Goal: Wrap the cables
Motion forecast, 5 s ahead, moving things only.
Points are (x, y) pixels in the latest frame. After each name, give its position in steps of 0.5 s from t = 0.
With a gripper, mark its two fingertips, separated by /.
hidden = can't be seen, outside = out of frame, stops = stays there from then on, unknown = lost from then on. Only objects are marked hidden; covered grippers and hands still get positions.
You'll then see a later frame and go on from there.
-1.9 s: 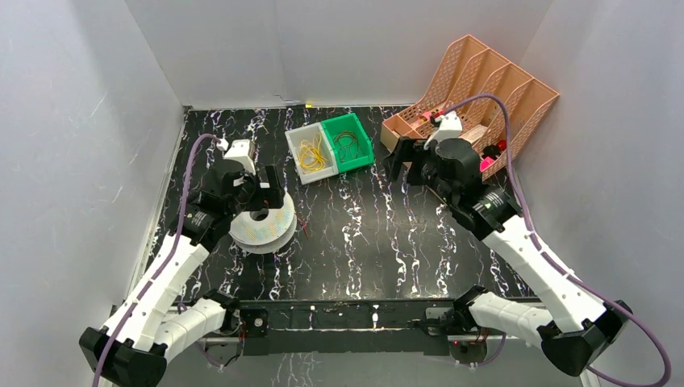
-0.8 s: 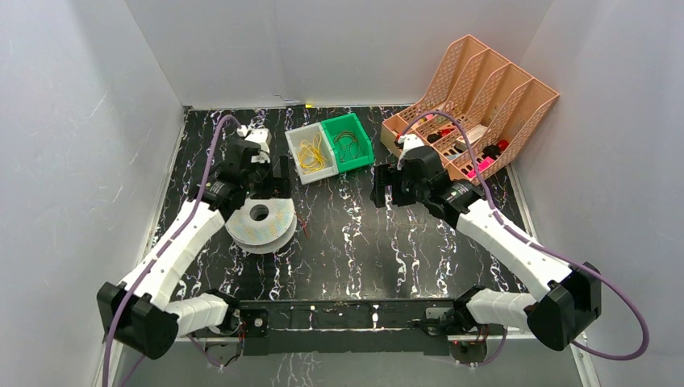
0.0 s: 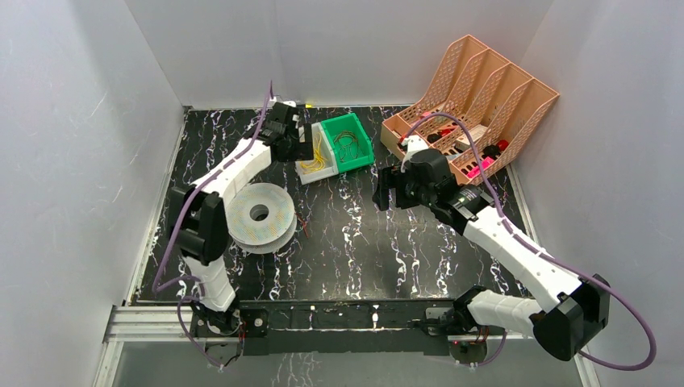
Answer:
white plastic bin: (311, 153) (311, 153) (311, 153) (310, 158) (324, 173) (339, 189) (353, 196) (358, 192) stops
green plastic bin: (347, 142) (347, 142) (347, 142) (349, 153) (365, 173) (382, 194) (395, 197) (399, 191) stops
yellow cable: (311, 156) (311, 156) (311, 156) (309, 161) (323, 176) (338, 193) (351, 198) (356, 195) stops
robot's left gripper: (278, 158)/(306, 156) (281, 156)/(301, 154) (288, 157)/(295, 156) (291, 159)/(294, 159) (302, 174)/(305, 174) (322, 187)/(325, 187) (333, 192)/(336, 191) (339, 190)/(342, 189) (333, 190)/(351, 187) (316, 177)/(344, 176) (272, 183)/(308, 185)
robot's right gripper: (374, 197)/(400, 192) (374, 205)/(399, 199) (374, 208)/(399, 201) (373, 208)/(398, 203) (375, 210)/(399, 206) (380, 214)/(406, 211) (383, 214)/(408, 211) (387, 216)/(413, 213) (387, 216)/(414, 213) (389, 215)/(416, 212) (384, 211)/(411, 208)

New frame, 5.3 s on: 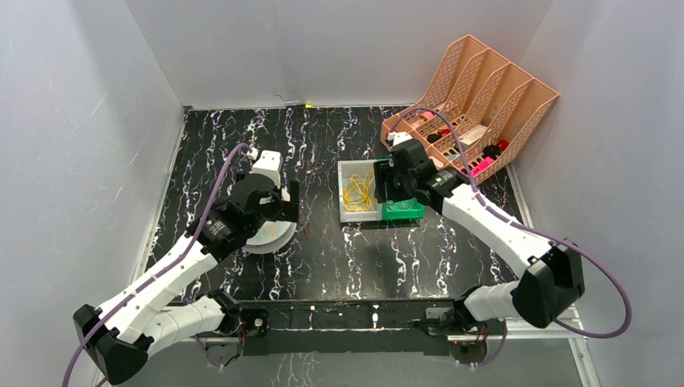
yellow cable: (358, 193) (358, 193) (358, 193) (358, 193) (355, 181) (353, 163) (356, 151) (362, 140) (367, 131) (366, 133) (371, 131)
robot's left gripper: (263, 195)/(298, 201) (262, 198)/(297, 205) (262, 198)/(297, 205) (262, 198)/(296, 205) (261, 197)/(296, 205) (261, 198)/(295, 205) (261, 198)/(295, 205) (261, 198)/(295, 205) (278, 200)/(310, 209) (319, 192)/(347, 199) (342, 183)/(364, 191)
robot's right gripper: (376, 194)/(395, 191) (366, 181)/(379, 178) (356, 186)/(365, 183) (357, 188)/(359, 187) (356, 173)/(356, 173) (357, 145)/(357, 145) (370, 122)/(370, 122) (374, 124)/(374, 124) (377, 115)/(377, 115) (372, 122)/(372, 122) (372, 124)/(372, 124)

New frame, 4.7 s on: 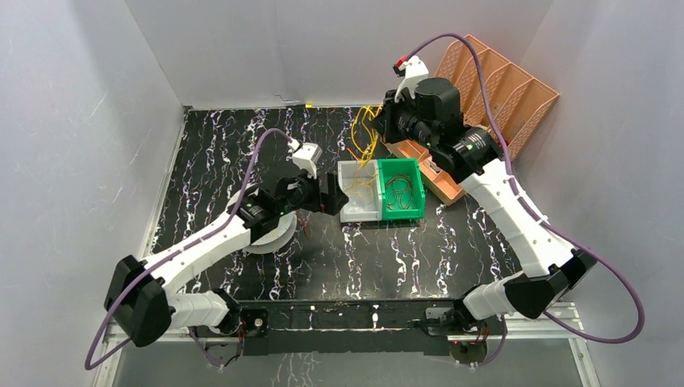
yellow cable: (366, 134) (374, 130) (383, 127) (399, 120) (435, 109) (478, 117) (473, 108) (437, 129) (402, 149) (383, 153) (371, 151)
robot's left gripper: (321, 191)/(348, 199) (343, 183)/(365, 190) (358, 184)/(360, 184) (360, 184)/(361, 184) (359, 184)/(360, 184) (357, 188)/(358, 188) (351, 185)/(366, 188) (347, 184)/(369, 188) (333, 173)/(359, 179) (335, 191)/(356, 204) (343, 199)/(357, 220)
robot's right gripper: (372, 122)/(372, 122) (372, 124)/(372, 124) (380, 121)/(380, 121) (415, 105)/(415, 105) (463, 85)/(463, 85) (515, 75)/(515, 75) (497, 82)/(497, 82) (481, 91)/(481, 91) (437, 108)/(437, 108) (409, 123)/(409, 123) (391, 124)/(391, 124)

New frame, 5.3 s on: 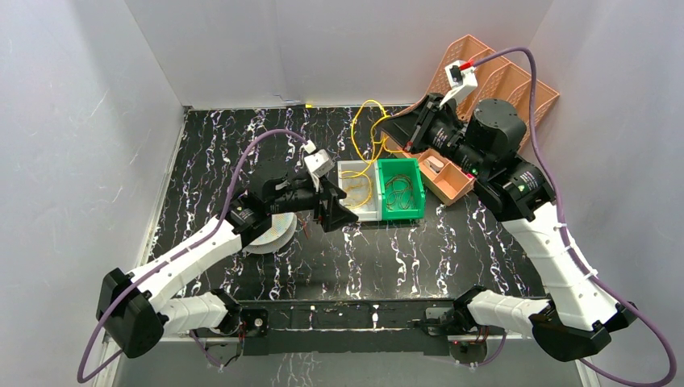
yellow cable: (366, 150) (366, 152) (378, 160) (388, 190) (386, 223) (377, 245) (369, 247) (350, 252) (319, 258) (334, 251) (330, 238)
robot's left gripper: (347, 197)/(358, 218) (354, 211)/(356, 214) (354, 218)/(354, 219) (347, 235)/(347, 236) (340, 245)/(340, 246) (338, 242)/(338, 243) (338, 224)/(338, 225) (333, 194)/(333, 196) (333, 175)/(333, 176) (327, 156)/(328, 158) (327, 146)/(327, 148)
robot's right gripper: (379, 121)/(379, 121) (378, 121)/(378, 121) (396, 128)/(396, 128) (413, 172)/(413, 172) (417, 215)/(420, 215) (407, 221)/(420, 225) (379, 224)/(395, 220) (364, 231)/(374, 214) (340, 255)/(342, 233) (320, 262)/(323, 239) (301, 263)/(304, 244)

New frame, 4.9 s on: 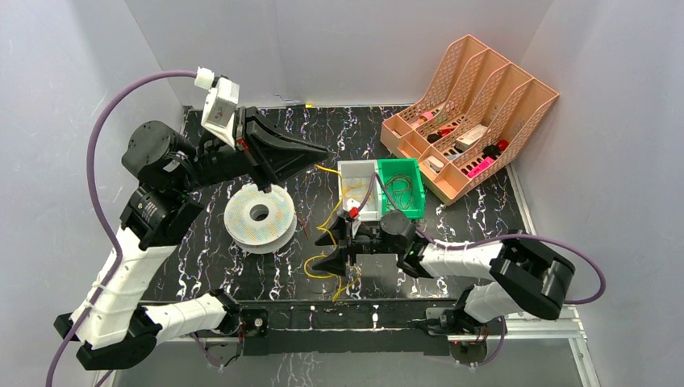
yellow cable: (331, 243) (327, 225) (325, 220) (325, 207) (323, 173) (313, 168) (290, 183) (279, 207) (274, 229) (266, 243) (275, 251)
robot's left gripper: (328, 151)/(328, 152) (325, 140)/(325, 142) (309, 126)/(310, 128) (259, 115)/(260, 117) (226, 124)/(227, 126) (182, 145)/(183, 147) (94, 172)/(95, 174) (79, 178)/(81, 180) (211, 145)/(212, 146) (277, 141)/(277, 143) (320, 152)/(321, 154)
robot's right gripper: (312, 264)/(315, 242) (294, 264)/(296, 249) (302, 256)/(302, 256) (336, 244)/(336, 244) (408, 186)/(408, 186) (448, 171)/(448, 171) (480, 181)/(480, 181) (475, 174)/(481, 179) (466, 183)/(476, 190) (429, 168)/(442, 174) (365, 177)/(374, 166)

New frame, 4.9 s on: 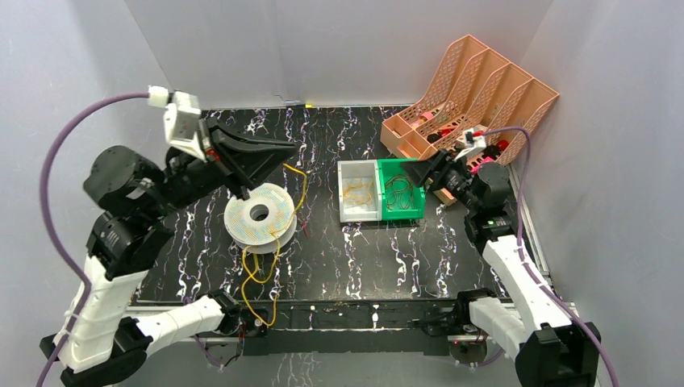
yellow cable: (269, 251) (292, 249) (305, 248) (306, 248) (306, 248) (306, 248) (309, 247) (316, 245) (320, 245) (324, 247) (328, 248)
robot's left gripper: (298, 145)/(299, 146) (328, 153)/(328, 155) (331, 152)/(332, 154) (330, 149)/(331, 150) (330, 149)/(331, 150) (332, 151)/(333, 152) (315, 149)/(323, 158) (287, 150)/(315, 166) (267, 168)/(301, 180) (265, 198)/(299, 210) (264, 209)/(294, 222)
robot's right gripper: (401, 163)/(415, 162) (338, 196)/(343, 181) (314, 205)/(318, 187) (348, 187)/(363, 169) (329, 207)/(337, 188) (321, 201)/(324, 192) (331, 191)/(331, 191) (351, 182)/(351, 182) (365, 186)/(365, 186) (375, 193)/(375, 193) (388, 198)/(388, 198)

